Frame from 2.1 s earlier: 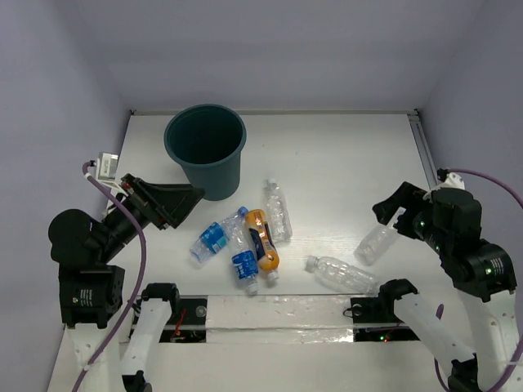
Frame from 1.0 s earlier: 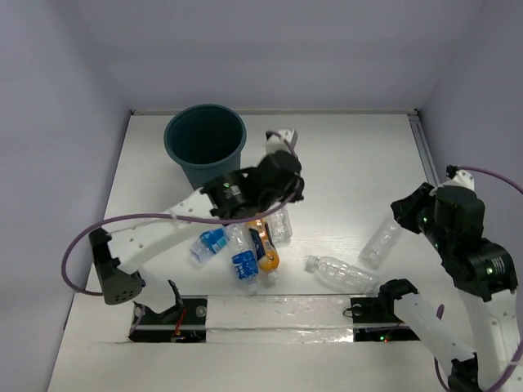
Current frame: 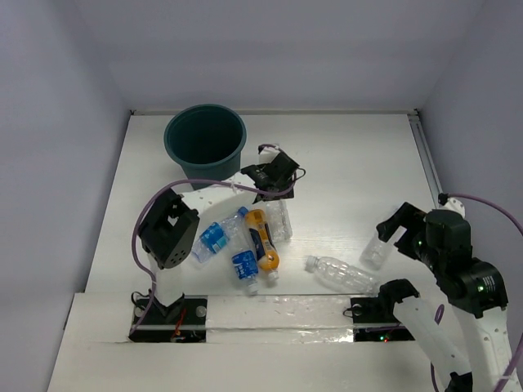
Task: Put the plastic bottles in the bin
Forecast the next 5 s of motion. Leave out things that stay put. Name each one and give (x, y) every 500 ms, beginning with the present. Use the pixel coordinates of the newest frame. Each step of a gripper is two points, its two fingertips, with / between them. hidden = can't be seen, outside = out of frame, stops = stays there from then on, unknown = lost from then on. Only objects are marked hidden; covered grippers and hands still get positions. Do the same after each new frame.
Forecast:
crumpled clear plastic bottle: (277, 211) (278, 211) (282, 210) (284, 212) (289, 192) (250, 102) (189, 116) (211, 154) (217, 162) stops
clear plastic bottle: (384, 240) (384, 240) (385, 240) (386, 239) (393, 219) (380, 180) (331, 152) (257, 103) (221, 110) (199, 163) (208, 172)
left gripper: (259, 202)/(291, 198) (260, 202)/(293, 198) (258, 197)/(293, 194) (262, 199)/(293, 197) (274, 181)/(299, 178) (228, 84)/(252, 79) (164, 98)/(193, 89) (147, 110)/(194, 99) (177, 186)/(194, 178) (205, 251)/(230, 235) (209, 262)/(249, 247)
right gripper: (379, 231)/(398, 247) (375, 221)/(393, 233) (387, 210)/(415, 236) (379, 216)/(404, 238) (389, 195)/(409, 214) (375, 164)/(394, 181) (322, 137)/(344, 153) (245, 90)/(266, 103) (212, 89)/(232, 103) (210, 105)/(228, 121) (278, 171)/(299, 183)

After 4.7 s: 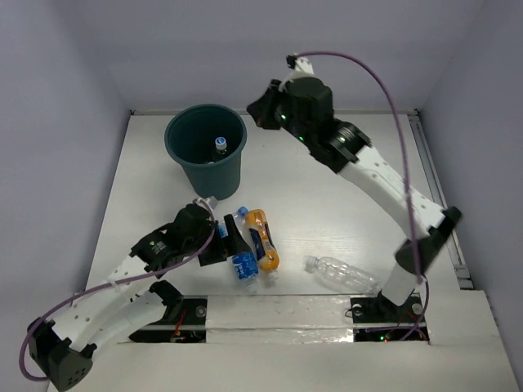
clear plastic bottle: (342, 274) (342, 274) (342, 274) (342, 274) (345, 276) (325, 237) (276, 166) (231, 112) (213, 118) (204, 129) (200, 131)
blue-label bottle with white cap: (242, 255) (242, 255) (244, 256) (246, 254) (237, 181) (208, 126) (195, 124) (206, 143) (211, 144) (215, 142) (218, 141)
left gripper: (206, 264)/(247, 251) (211, 260)/(250, 243) (225, 261)/(253, 251) (229, 261)/(254, 250) (229, 195)/(249, 180) (196, 135)/(220, 124) (159, 110)/(201, 102) (163, 142)/(194, 129) (179, 206)/(205, 194) (184, 229)/(221, 224) (188, 231)/(227, 230)
right gripper: (248, 109)/(260, 125) (304, 225)/(333, 233) (322, 259)/(342, 254) (318, 268)/(347, 258) (317, 268)/(340, 258) (302, 223)/(324, 224) (262, 145)/(285, 159) (224, 89)/(243, 106) (209, 90)/(234, 108) (242, 139)/(266, 154) (268, 193)/(290, 202)

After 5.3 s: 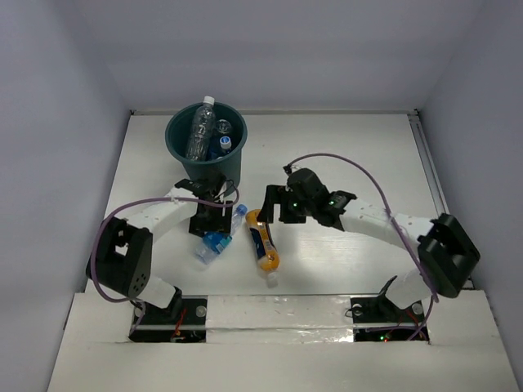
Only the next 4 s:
blue-label bottle with white cap: (218, 141) (218, 141) (218, 141) (218, 141) (215, 145) (203, 149) (203, 147) stops
blue-label bottle with blue cap: (221, 235) (226, 233) (230, 160) (207, 78) (206, 127) (212, 138) stops
orange bottle: (263, 244) (264, 244) (276, 233) (280, 205) (258, 140) (233, 126) (217, 129) (206, 135) (213, 139)
left gripper: (195, 234)/(228, 234) (206, 240)/(224, 232) (213, 182)/(228, 171) (194, 102)/(210, 93) (191, 141)/(216, 136) (169, 145)/(207, 152) (159, 140)/(197, 163) (143, 130)/(187, 158) (140, 128)/(185, 158)
right gripper: (259, 220)/(283, 221) (250, 232)/(273, 232) (264, 220)/(287, 225) (270, 189)/(293, 200) (251, 122)/(274, 138) (226, 112)/(247, 128) (208, 122)/(227, 134) (199, 131)/(219, 144) (239, 96)/(252, 117)

